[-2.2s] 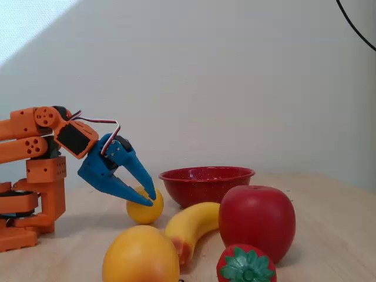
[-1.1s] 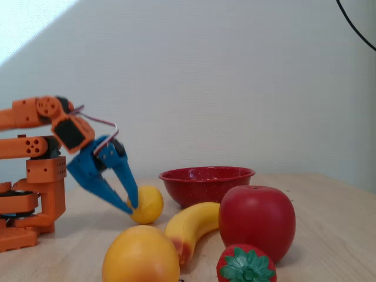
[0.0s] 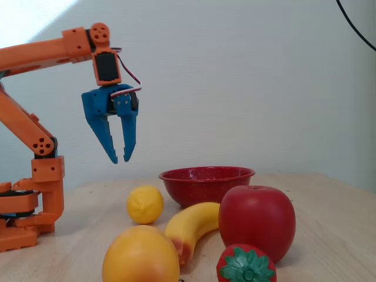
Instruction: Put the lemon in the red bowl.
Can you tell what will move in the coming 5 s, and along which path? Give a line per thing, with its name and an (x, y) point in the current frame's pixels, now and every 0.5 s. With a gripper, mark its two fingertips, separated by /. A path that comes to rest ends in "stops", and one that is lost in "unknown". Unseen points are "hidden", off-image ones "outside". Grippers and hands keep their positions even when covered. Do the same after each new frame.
blue gripper: (116, 163)/(126, 161) (114, 170)/(148, 169) (112, 177)/(168, 173) (114, 183)/(183, 170) (114, 198)/(186, 185) (120, 205)/(191, 190) (118, 212)/(190, 198) (117, 220)/(190, 206) (120, 222)/(184, 211) (123, 223)/(176, 215) (125, 221)/(172, 218)

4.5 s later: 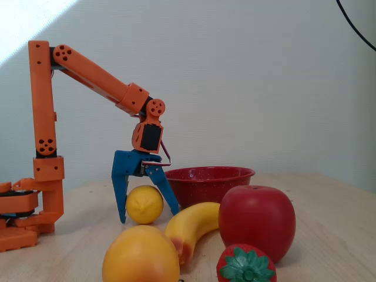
yellow lemon: (145, 204) (145, 204) (153, 180) (163, 150) (179, 159) (195, 167) (205, 176) (216, 184) stops
blue gripper: (123, 223)/(176, 215) (125, 221)/(172, 218) (134, 194)/(178, 193) (145, 162)/(187, 160) (165, 171)/(200, 162) (185, 180)/(214, 164) (189, 177)/(215, 161) (185, 155)/(200, 144) (162, 141)/(167, 138) (141, 175)/(146, 171) (135, 207)/(140, 203)

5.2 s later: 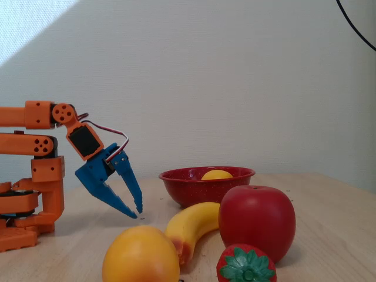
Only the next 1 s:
blue gripper: (136, 217)/(140, 213) (153, 202)/(156, 196) (153, 202)/(156, 196)

